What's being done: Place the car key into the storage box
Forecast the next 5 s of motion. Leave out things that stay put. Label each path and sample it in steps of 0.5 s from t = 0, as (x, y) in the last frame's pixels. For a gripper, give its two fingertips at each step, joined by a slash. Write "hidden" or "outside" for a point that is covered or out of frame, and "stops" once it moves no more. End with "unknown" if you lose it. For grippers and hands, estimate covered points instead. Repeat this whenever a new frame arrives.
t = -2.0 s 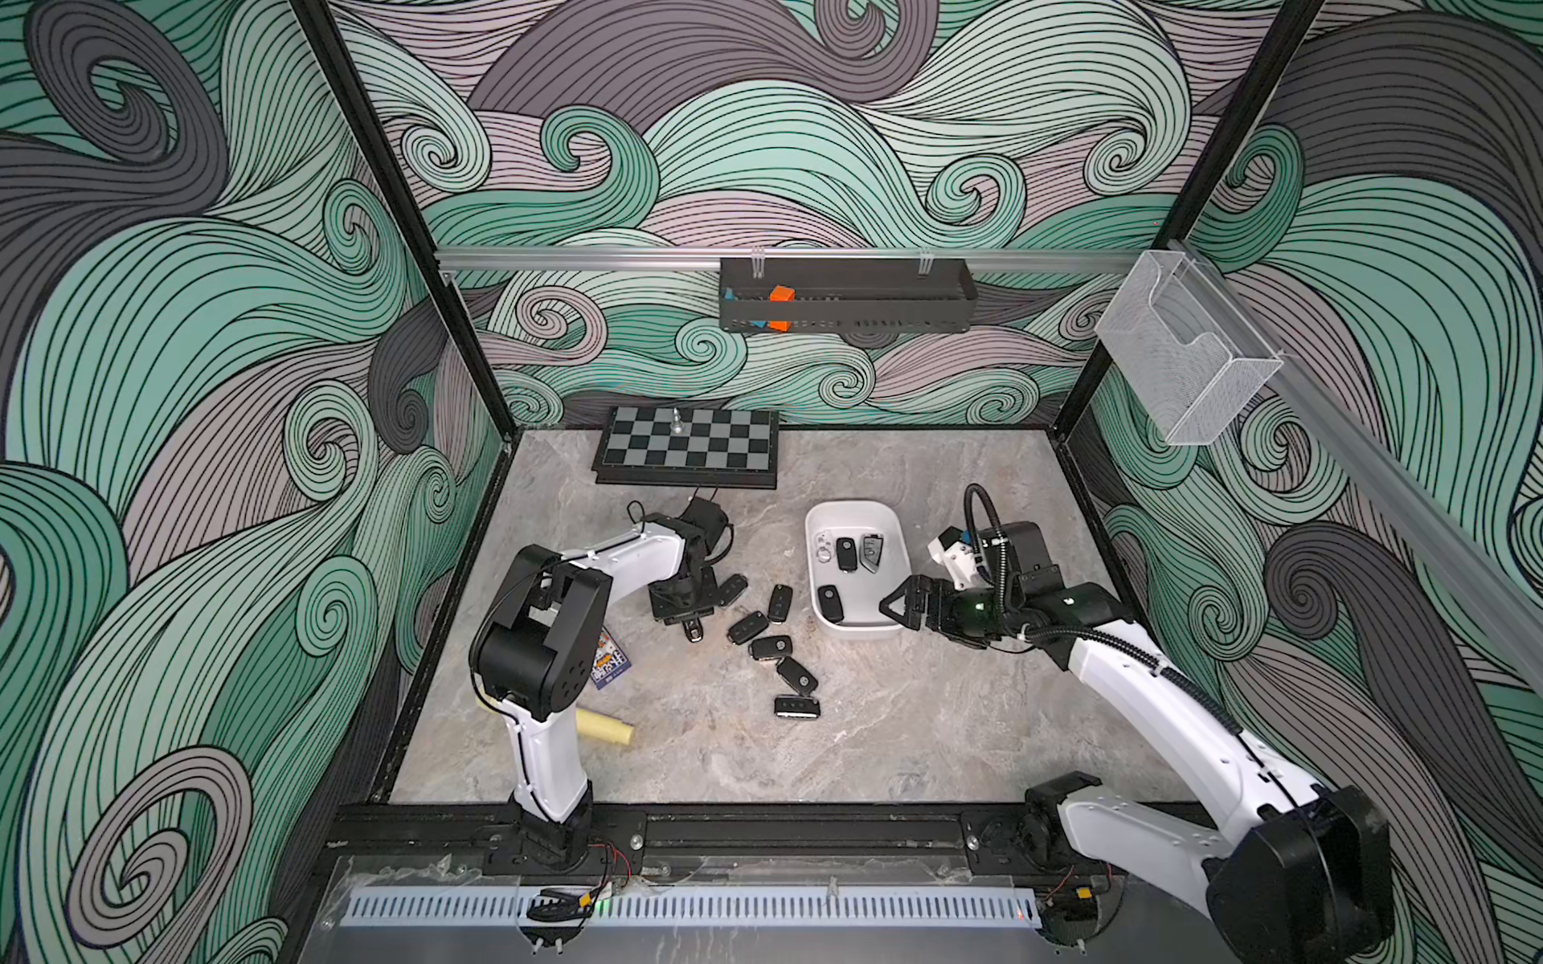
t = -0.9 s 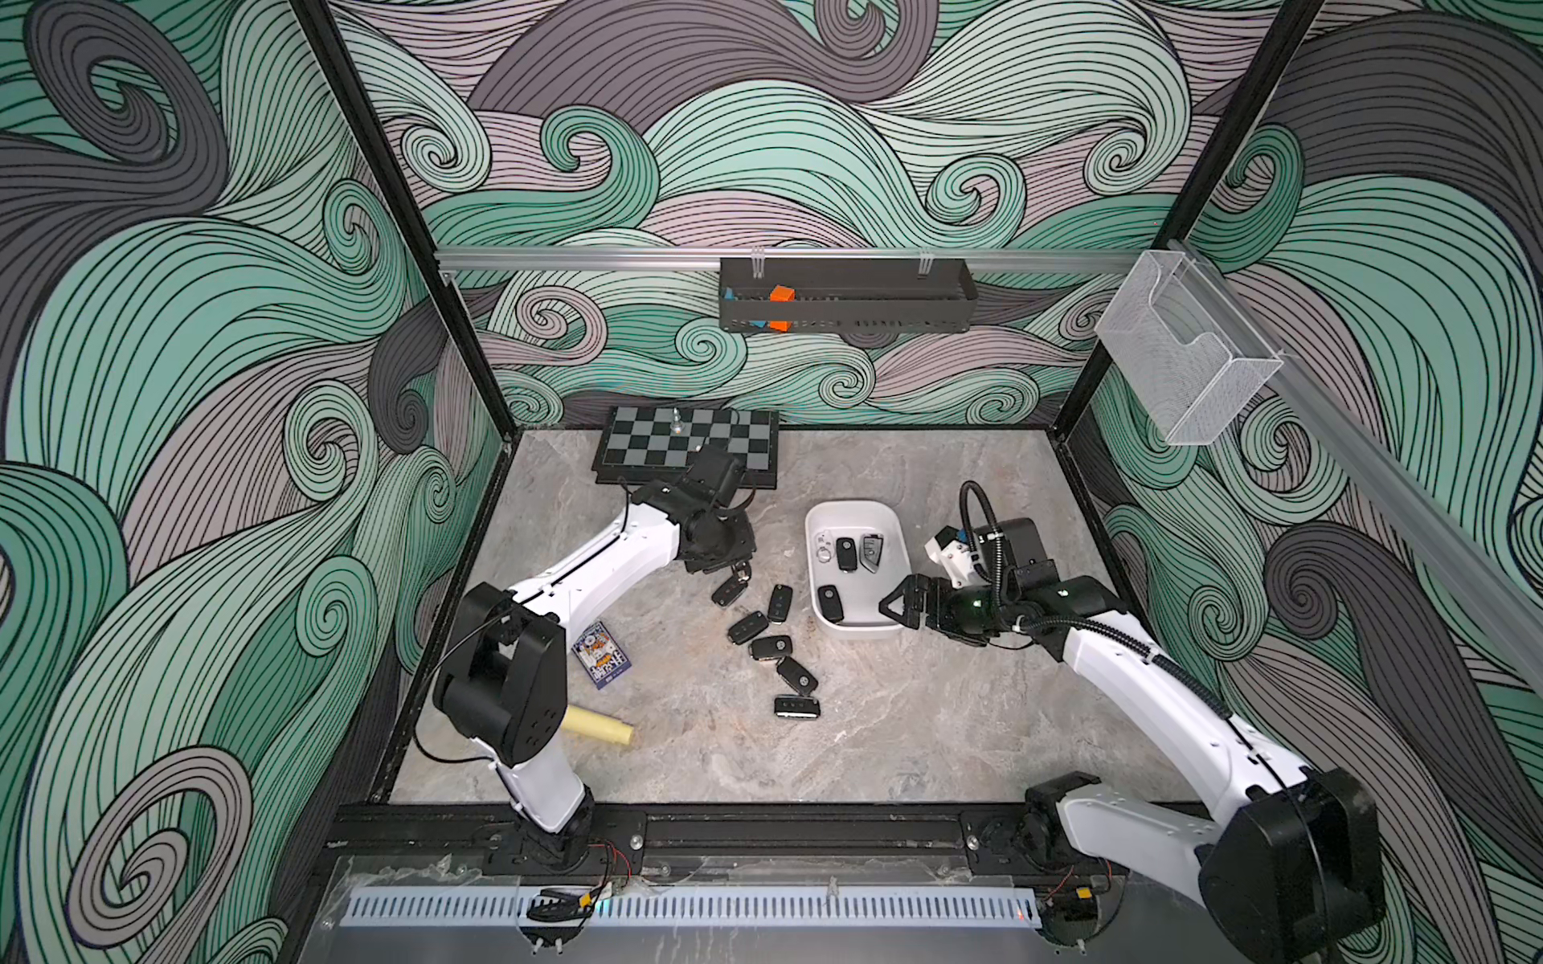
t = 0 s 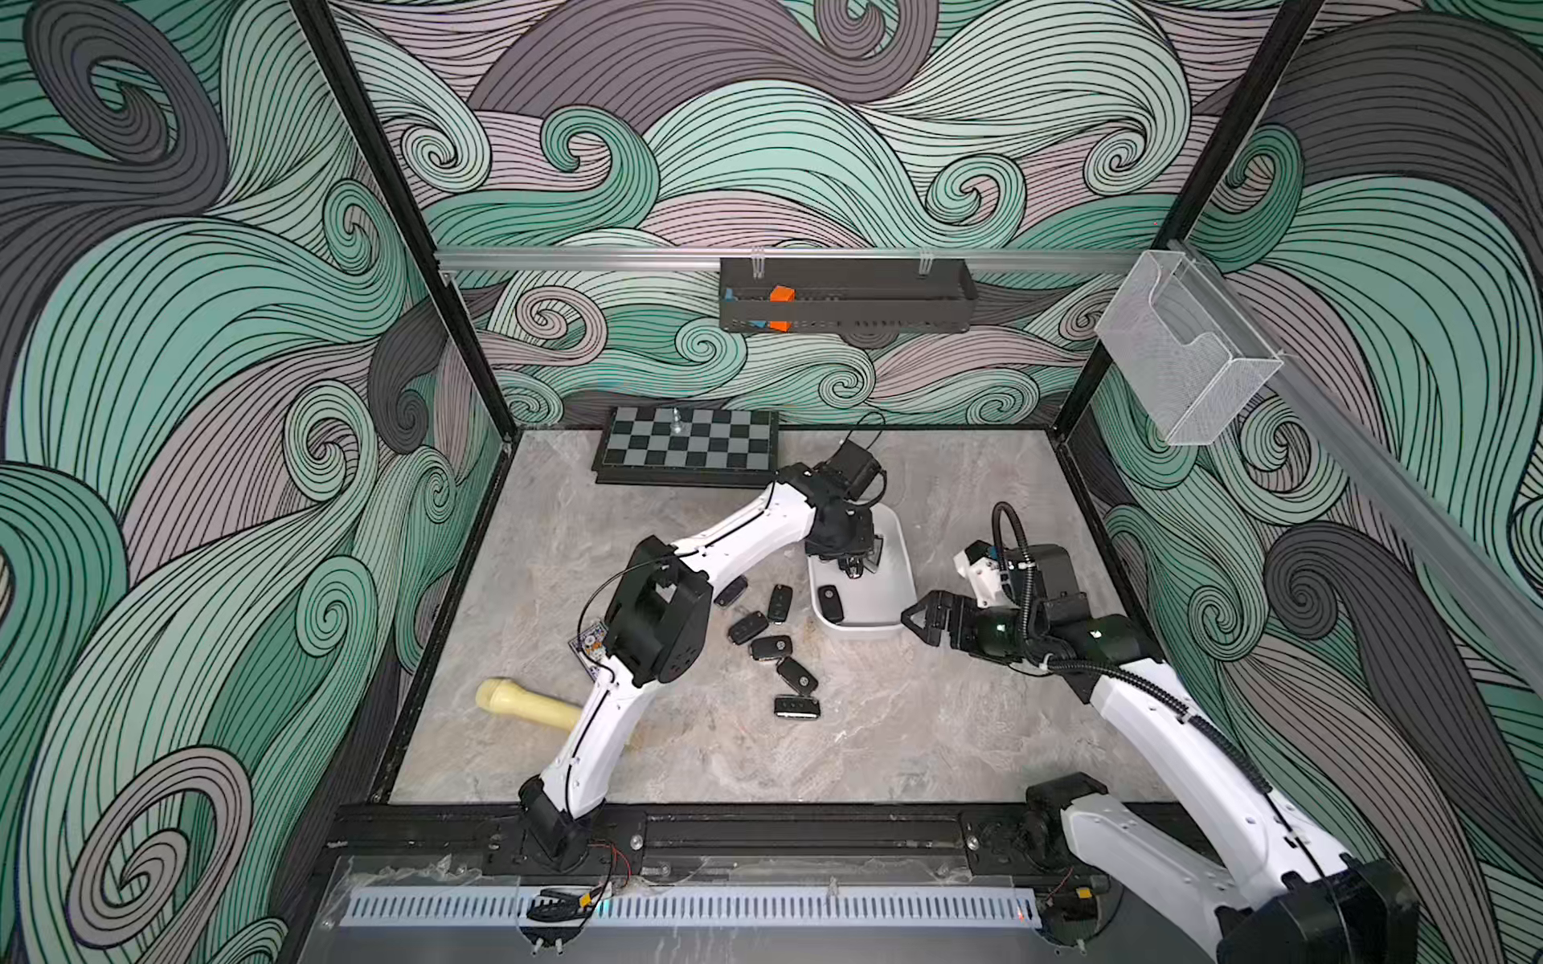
black and silver car key: (853, 564) (851, 591) stops
left gripper: (841, 559)/(865, 559) (839, 584)/(863, 584) (836, 585)/(866, 585) (796, 578)/(841, 576) (710, 578)/(773, 571) (655, 623)/(732, 604) (630, 647)/(706, 617) (617, 653)/(692, 619) (611, 652)/(687, 618) stops
right gripper: (904, 619)/(931, 641) (907, 617)/(933, 641) (906, 616)/(932, 640) (893, 622)/(920, 647) (862, 649)/(891, 675) (821, 717)/(848, 745) (794, 728)/(823, 760) (784, 728)/(812, 761) (771, 724)/(799, 752) (759, 719)/(786, 744) (760, 715)/(786, 738)

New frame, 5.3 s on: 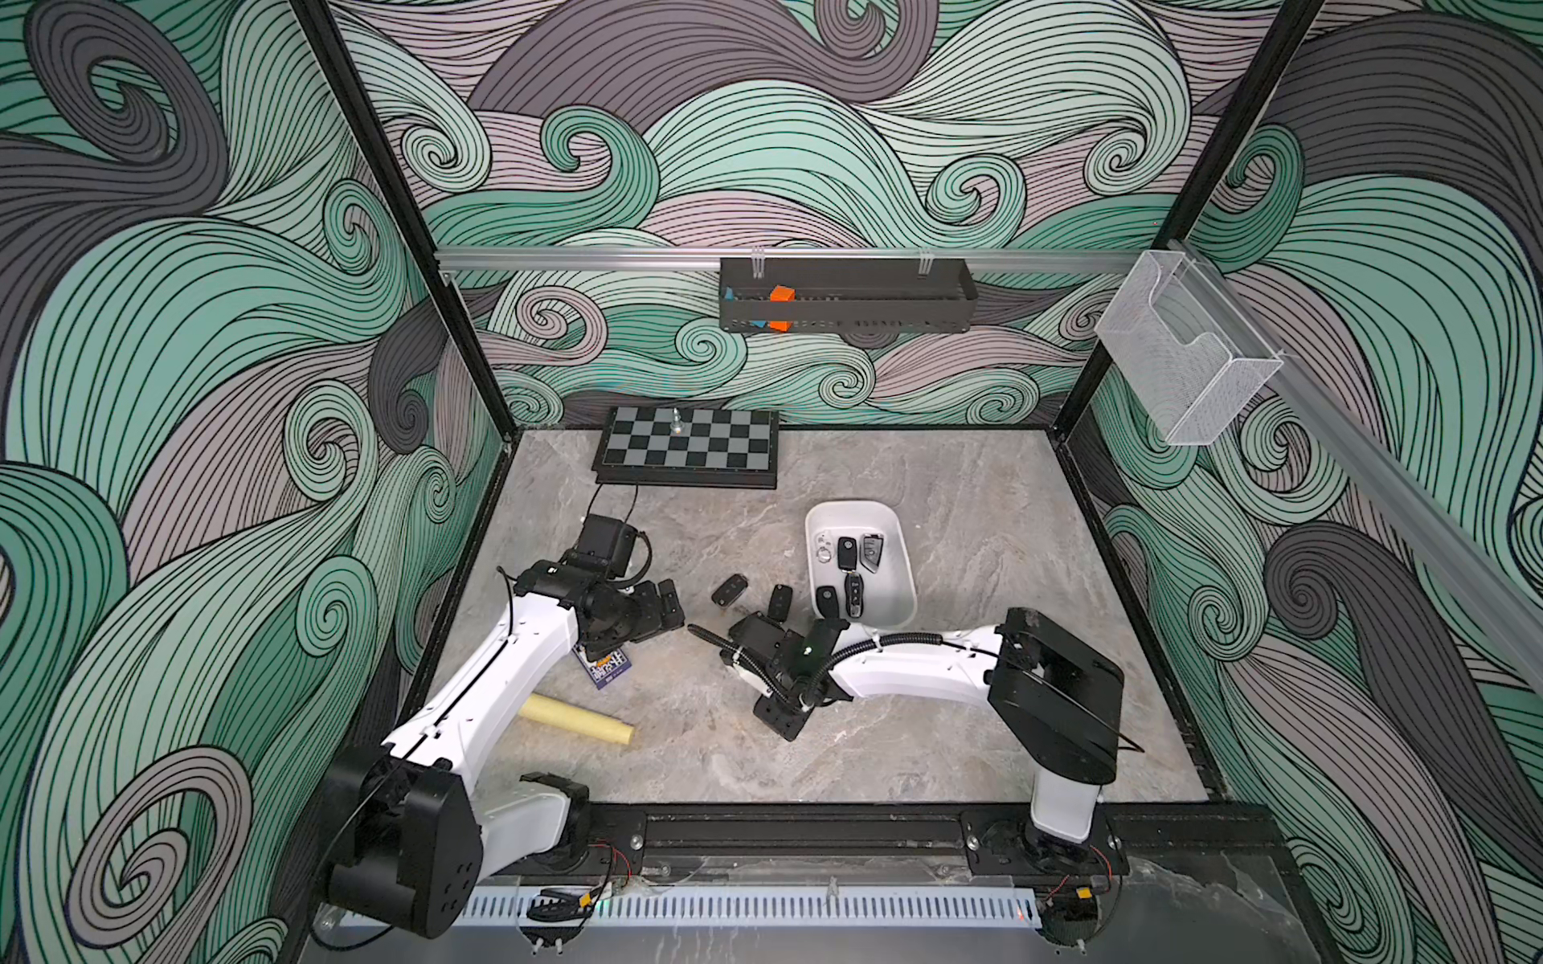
left gripper: (603, 653)/(680, 619) (607, 656)/(682, 627) (613, 652)/(688, 627) (618, 644)/(693, 620) (617, 634)/(692, 612) (619, 626)/(694, 605) (624, 610)/(701, 593) (637, 598)/(711, 584) (665, 588)/(732, 581) (688, 590)/(740, 594) (705, 589)/(738, 595)
right gripper: (762, 713)/(788, 735) (781, 670)/(805, 692) (831, 611)/(847, 629) (852, 586)/(871, 597) (856, 583)/(880, 590) (850, 581)/(876, 594) (841, 553)/(856, 578) (843, 538)/(849, 575) (841, 550)/(849, 589) stops

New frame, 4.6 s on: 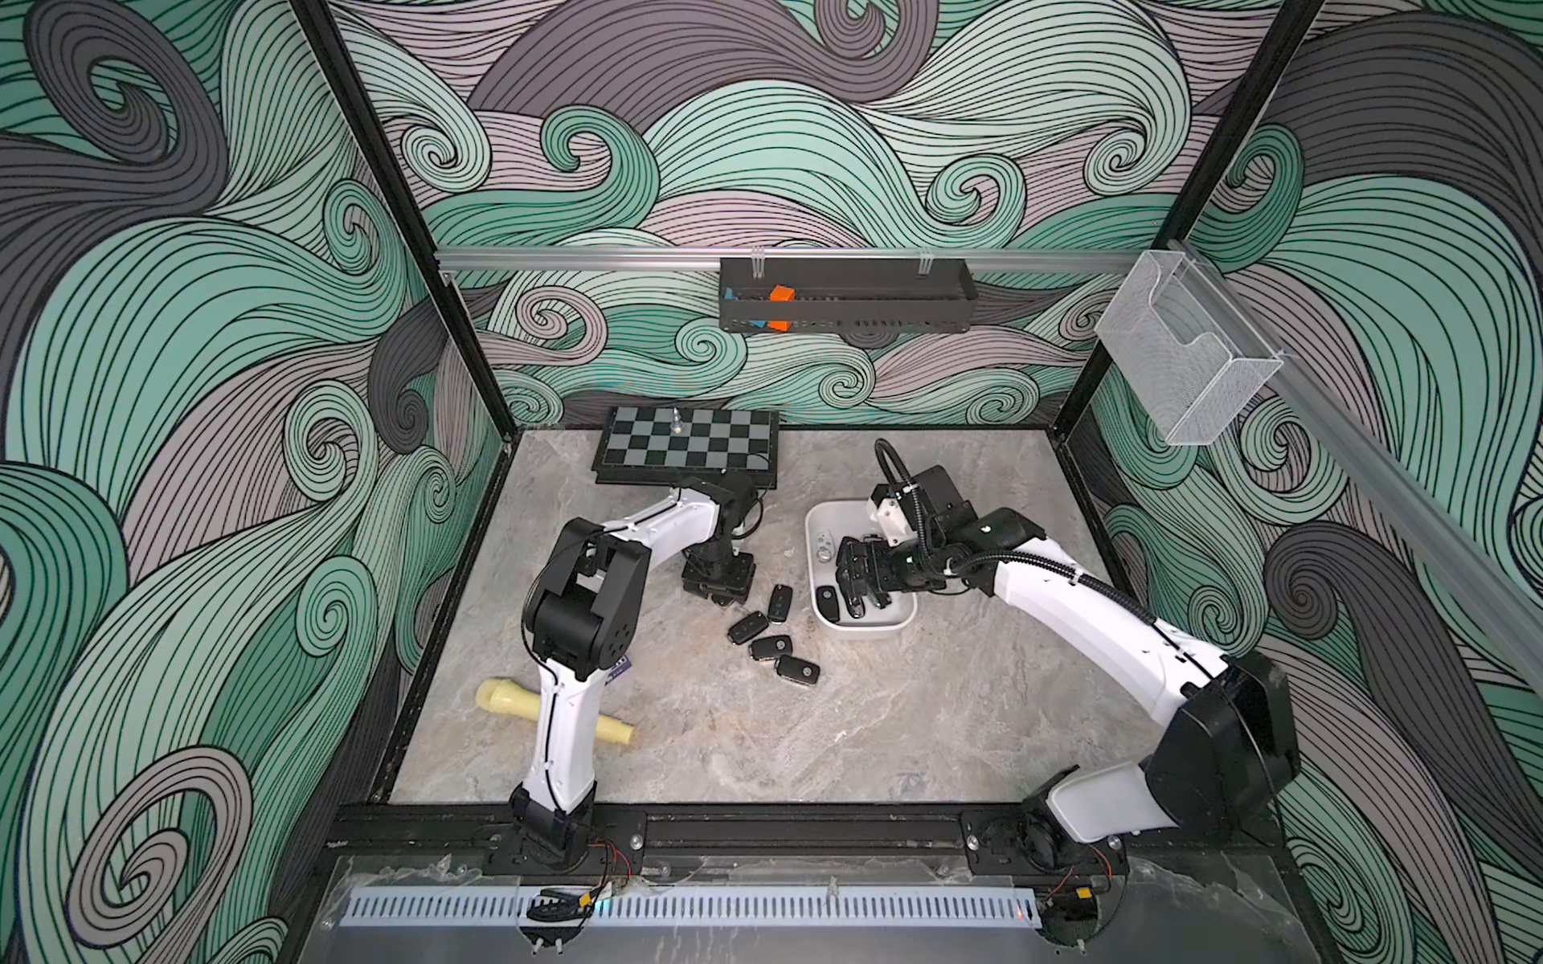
black car key: (728, 590) (726, 588) (738, 570) (780, 518) (814, 527) (828, 549) (829, 562) (825, 571) (825, 571) (825, 571) hidden
left gripper: (694, 590)/(743, 598) (709, 588)/(736, 593) (726, 570)/(750, 575) (768, 518)/(792, 520) (802, 527)/(826, 531) (816, 548)/(840, 553) (813, 552)/(846, 559) (798, 523)/(853, 533) (718, 586)/(784, 605) (646, 616)/(722, 607) (607, 629)/(684, 600)
right gripper: (841, 554)/(851, 595) (841, 554)/(851, 595) (852, 562)/(862, 600) (866, 566)/(878, 602) (880, 570)/(892, 606) (888, 574)/(900, 609) (892, 576)/(904, 612) (892, 581)/(909, 612) (861, 624)/(882, 656) (802, 620)/(820, 649) (753, 597)/(770, 623)

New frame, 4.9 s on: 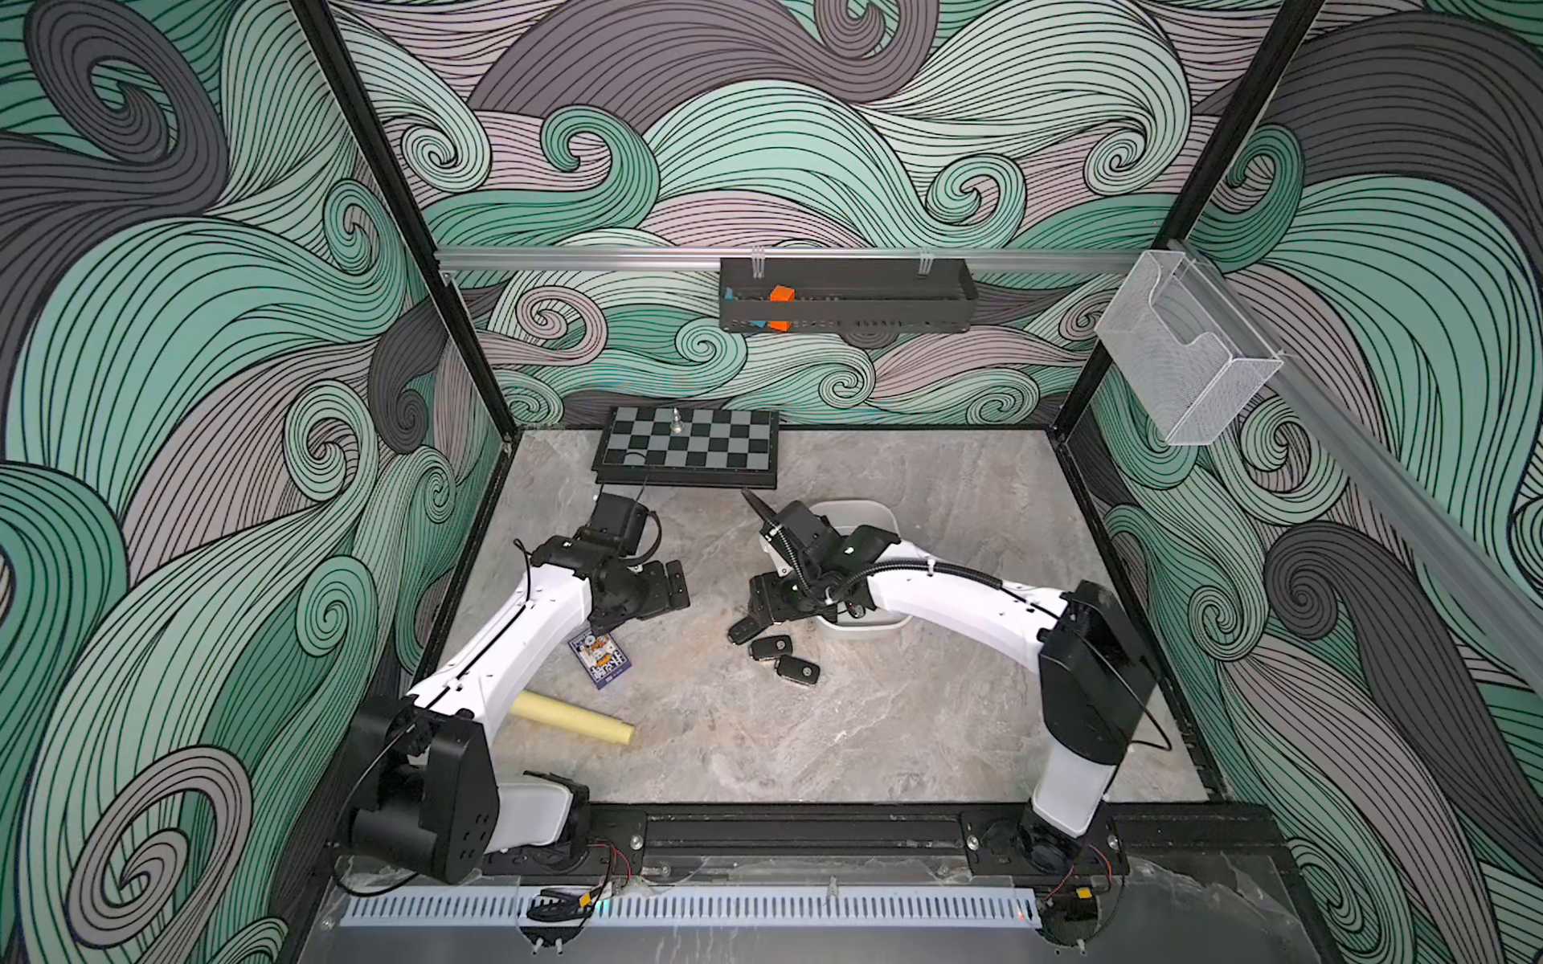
black car key: hidden hidden (779, 602) (779, 602) (779, 602) (776, 576) (815, 557) (859, 548) stops
left gripper: (607, 627)/(685, 600) (605, 637)/(682, 601) (603, 645)/(680, 601) (603, 643)/(680, 600) (603, 643)/(682, 598) (605, 643)/(685, 598) (622, 641)/(697, 598) (636, 614)/(709, 570) (635, 611)/(709, 570) (628, 616)/(705, 575) (629, 629)/(706, 589)
right gripper: (752, 595)/(767, 624) (756, 601)/(780, 619) (761, 605)/(791, 614) (767, 605)/(791, 610) (767, 605)/(791, 610) (762, 581)/(786, 583) (802, 562)/(826, 564) (847, 549)/(871, 550) (852, 553)/(876, 553) (847, 552)/(875, 558) (838, 592)/(864, 609)

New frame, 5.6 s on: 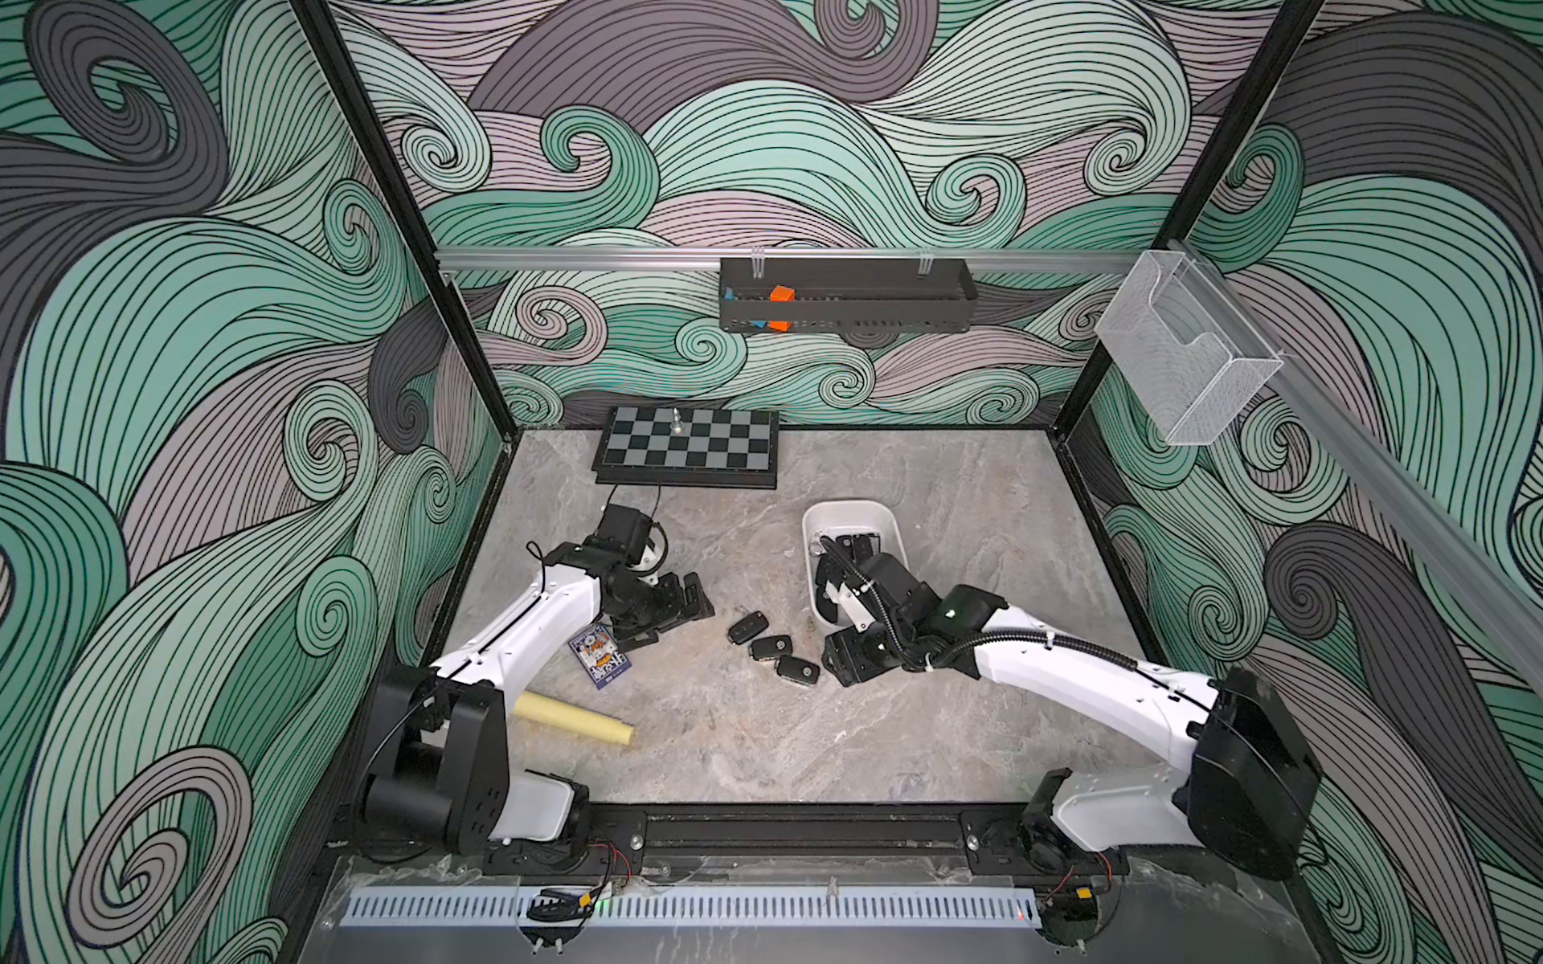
black car key with logo: (798, 670) (798, 670) (798, 670) hidden hidden hidden hidden hidden (841, 554) stops
right gripper: (825, 653)/(846, 684) (813, 692)/(837, 723) (786, 682)/(813, 713) (782, 680)/(808, 707) (786, 681)/(811, 702) (790, 681)/(816, 703) (810, 646)/(834, 667) (826, 596)/(846, 612) (829, 561)/(852, 570) (829, 558)/(853, 565) (822, 549)/(849, 570)

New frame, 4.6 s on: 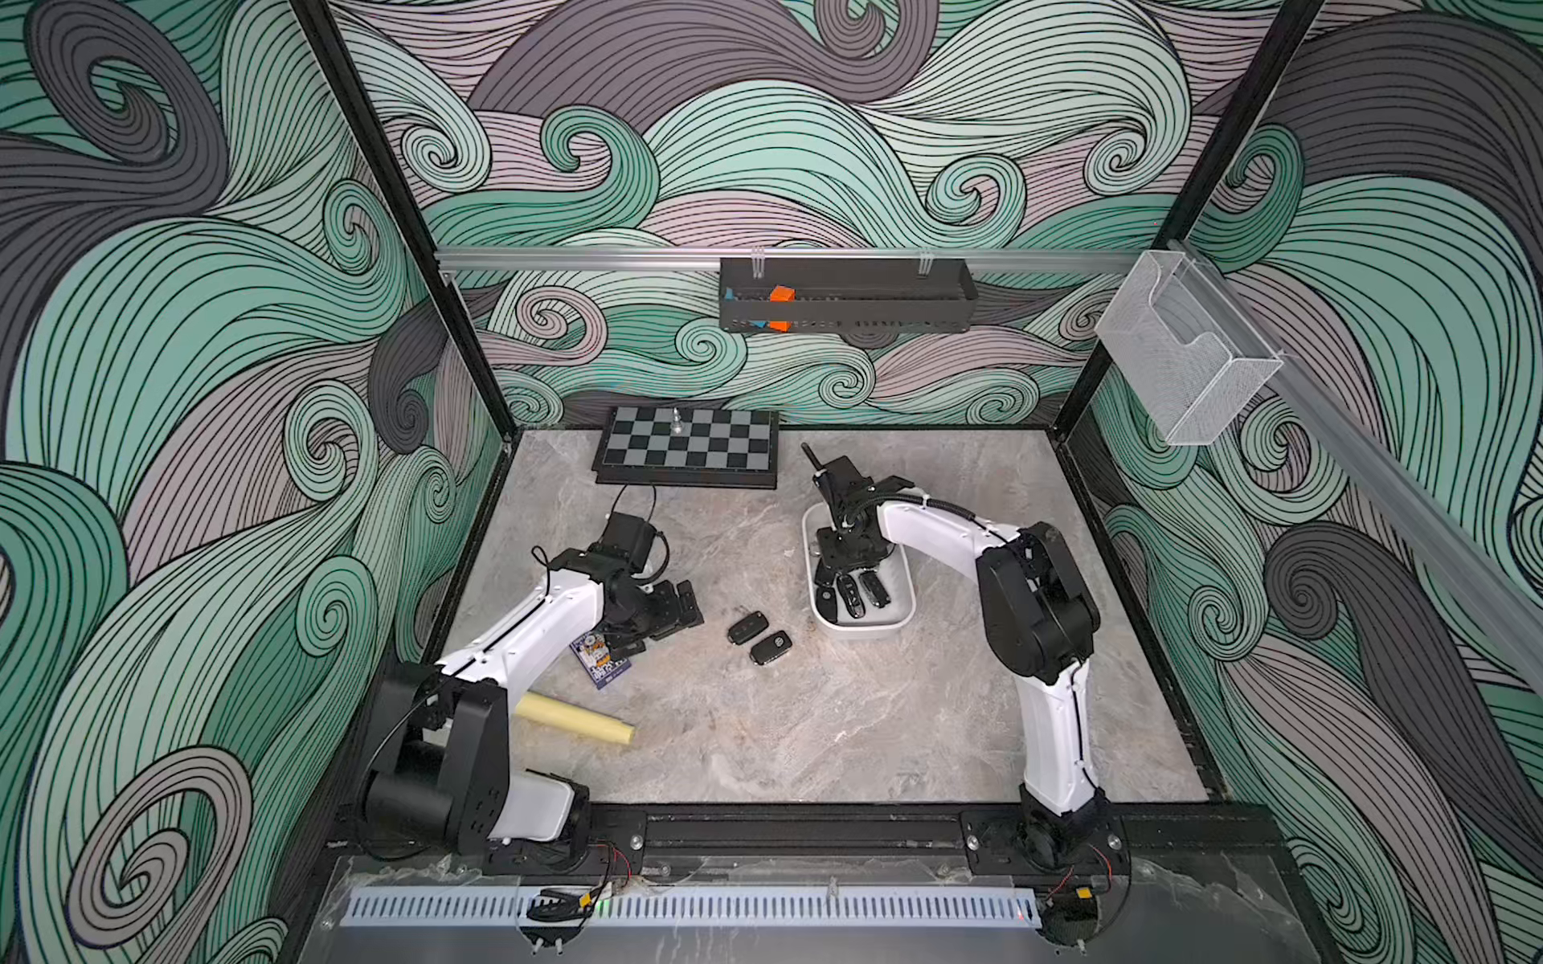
black car key: (747, 627) (747, 627) (747, 627) (747, 627) (747, 627) (747, 627) (747, 622) (746, 616) (747, 614) (749, 611) (771, 595)
left gripper: (622, 656)/(699, 617) (634, 645)/(711, 622) (649, 649)/(724, 643) (661, 649)/(729, 654) (674, 641)/(738, 650) (688, 630)/(748, 642) (698, 624)/(755, 636) (713, 616)/(757, 627) (725, 611)/(761, 620) (735, 606)/(761, 613) (759, 593)/(784, 598)
right gripper: (829, 559)/(853, 566) (821, 553)/(845, 578) (822, 585)/(842, 616) (830, 625)/(855, 652) (836, 628)/(861, 656) (839, 627)/(865, 653) (847, 634)/(873, 660) (849, 634)/(873, 660) (848, 630)/(872, 657) (848, 617)/(870, 646) (873, 615)/(897, 646)

